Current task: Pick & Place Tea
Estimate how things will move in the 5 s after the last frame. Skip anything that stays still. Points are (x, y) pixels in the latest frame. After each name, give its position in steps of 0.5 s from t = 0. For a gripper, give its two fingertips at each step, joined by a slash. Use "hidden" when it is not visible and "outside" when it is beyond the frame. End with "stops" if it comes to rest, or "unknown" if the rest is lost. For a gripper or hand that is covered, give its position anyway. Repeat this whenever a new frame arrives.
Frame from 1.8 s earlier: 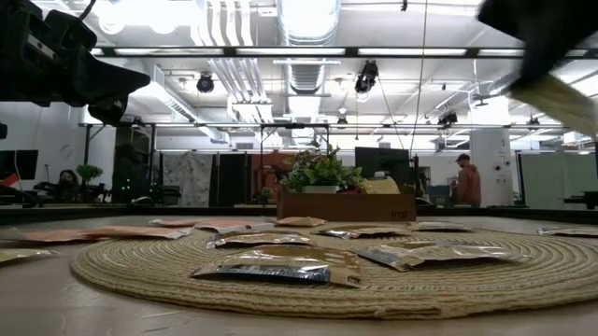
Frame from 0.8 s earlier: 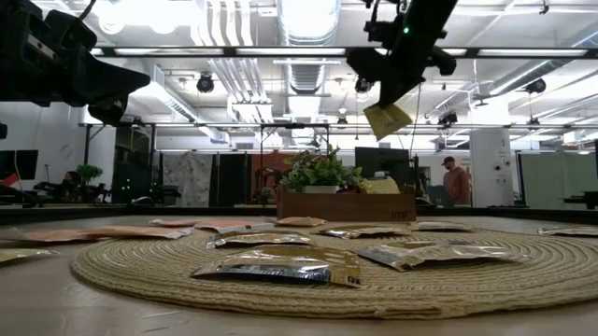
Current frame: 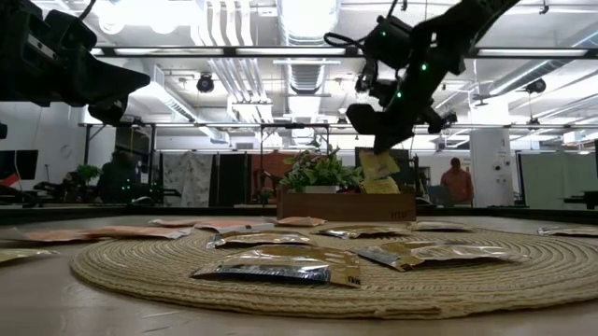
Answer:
yellow tea packet: (378, 164) (380, 175) (380, 178) (379, 181) (380, 184) (381, 186) (381, 186) (381, 187) (381, 188) stops
robot's right gripper: (376, 152)/(376, 152) (377, 162)/(377, 162) (377, 168)/(377, 168) (377, 170)/(382, 169) (379, 170)/(392, 168) (372, 138)/(382, 137) (372, 122)/(372, 122) (389, 173)/(389, 173) (389, 188)/(389, 188) (383, 192)/(383, 192) (384, 194)/(384, 194)

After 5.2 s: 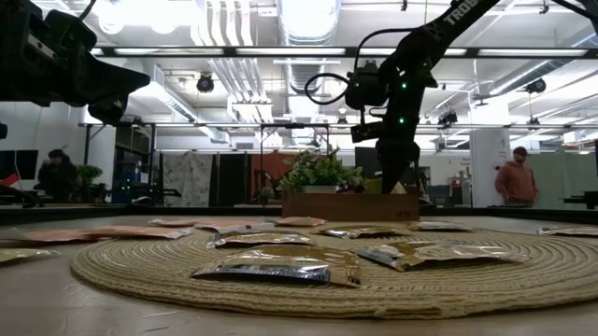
robot's right gripper: (385, 195)/(385, 195) (383, 196)/(383, 196) (374, 168)/(374, 168) (356, 128)/(356, 128) (307, 76)/(307, 76) (283, 19)/(283, 19) (284, 1)/(284, 1) (328, 15)/(328, 15) (365, 5)/(365, 5) outside (383, 4)/(383, 4)

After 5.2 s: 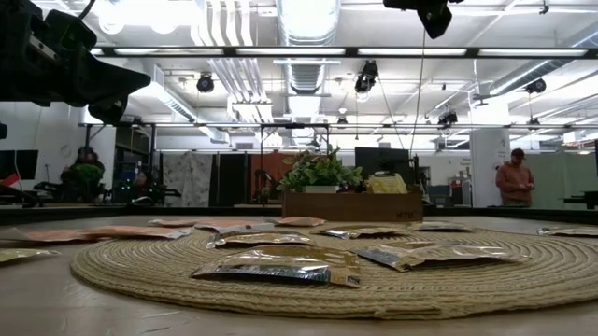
robot's right gripper: (383, 4)/(383, 4) (388, 12)/(388, 12) (400, 16)/(400, 16) (442, 43)/(442, 43) (525, 83)/(523, 88) (575, 128)/(566, 140) (566, 180)/(558, 181) (565, 219)/(553, 214) (580, 236)/(564, 232) (587, 244)/(574, 239) (571, 236)/(565, 234)

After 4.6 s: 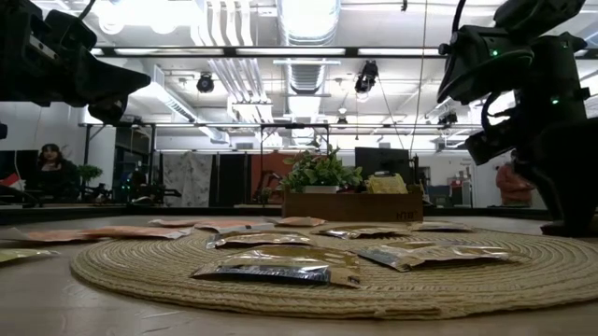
orange and black tea packet: (575, 230) (571, 222) (486, 164) (426, 138) (367, 113) (338, 119) (346, 146) (338, 165) (339, 170) (340, 175) (344, 183)
robot's right gripper: (584, 242)/(572, 238) (570, 233)/(565, 232) (473, 155)/(472, 155) (391, 62)/(391, 62) (334, 58)/(335, 58) (336, 111)/(336, 112) (343, 138)/(343, 138) (336, 157)/(336, 157) (335, 165)/(335, 166) (335, 166)/(335, 166) (341, 173)/(341, 173)

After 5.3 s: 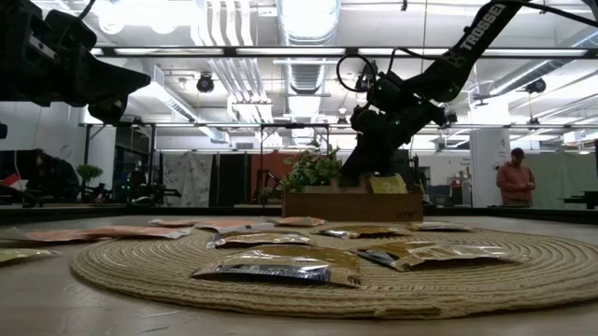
robot's right gripper: (340, 172)/(342, 175) (338, 149)/(340, 154) (344, 125)/(345, 129) (342, 124)/(342, 124) (346, 138)/(346, 138) (346, 150)/(347, 154) (353, 173)/(353, 177) (354, 180)/(354, 183) (353, 186)/(353, 188) (351, 180)/(351, 180) (352, 179)/(352, 179)

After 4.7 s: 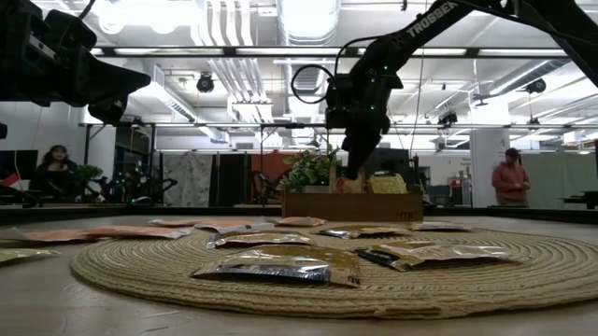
robot's right gripper: (349, 175)/(349, 175) (352, 179)/(352, 179) (348, 178)/(348, 178) (347, 178)/(346, 178) (351, 175)/(347, 176) (348, 145)/(345, 145) (336, 118)/(333, 121) (321, 84)/(314, 90) (334, 77)/(324, 85) (410, 118)/(392, 120) (451, 161)/(413, 160)

